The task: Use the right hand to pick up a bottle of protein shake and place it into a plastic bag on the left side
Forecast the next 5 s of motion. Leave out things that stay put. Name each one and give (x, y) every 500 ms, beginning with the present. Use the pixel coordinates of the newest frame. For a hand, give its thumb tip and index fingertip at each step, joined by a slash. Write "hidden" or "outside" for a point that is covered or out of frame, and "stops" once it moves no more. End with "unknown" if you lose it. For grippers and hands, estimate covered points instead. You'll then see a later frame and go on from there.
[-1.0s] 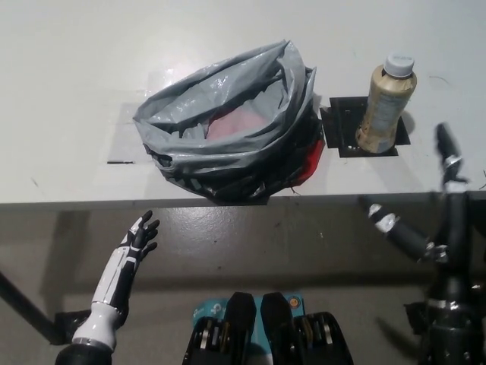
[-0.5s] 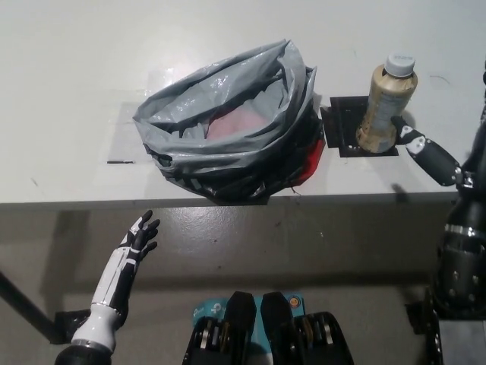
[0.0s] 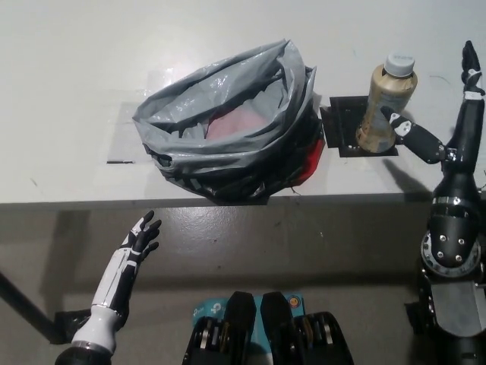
tan protein shake bottle with white cap: (387, 105) (387, 105) (386, 104) (395, 98) (389, 71) (336, 21) (245, 7) (199, 42) (201, 101) (223, 121) (227, 122)
left robot hand: (143, 231)/(153, 212) (143, 231)/(153, 211) (143, 231)/(153, 211) (143, 231)/(153, 211) (143, 229)/(153, 209) (143, 226)/(153, 205) (145, 226)/(154, 204) (148, 217)/(157, 195) (151, 213)/(160, 189) stops
right robot hand: (383, 109)/(469, 43) (371, 79)/(450, 17) (362, 91)/(426, 36) (375, 94)/(417, 60) (399, 73)/(425, 67) outside (180, 2)/(199, 0) (179, 55)/(184, 10) (182, 121)/(187, 56) (195, 106)/(190, 45) (214, 59)/(230, 0)

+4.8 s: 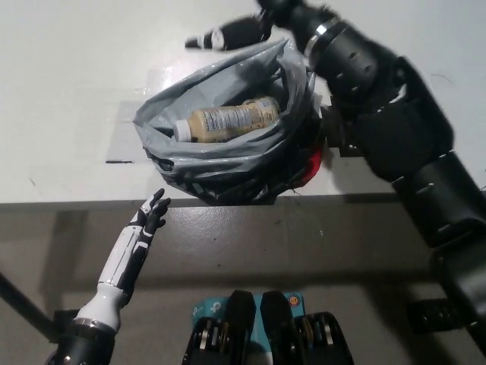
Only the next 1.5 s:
left robot hand: (153, 214)/(163, 190) (153, 214)/(163, 191) (150, 217)/(159, 193) (142, 216)/(151, 193)
right robot hand: (186, 43)/(196, 0) (257, 83)/(281, 0) (309, 228)/(343, 116) (328, 253)/(372, 155)

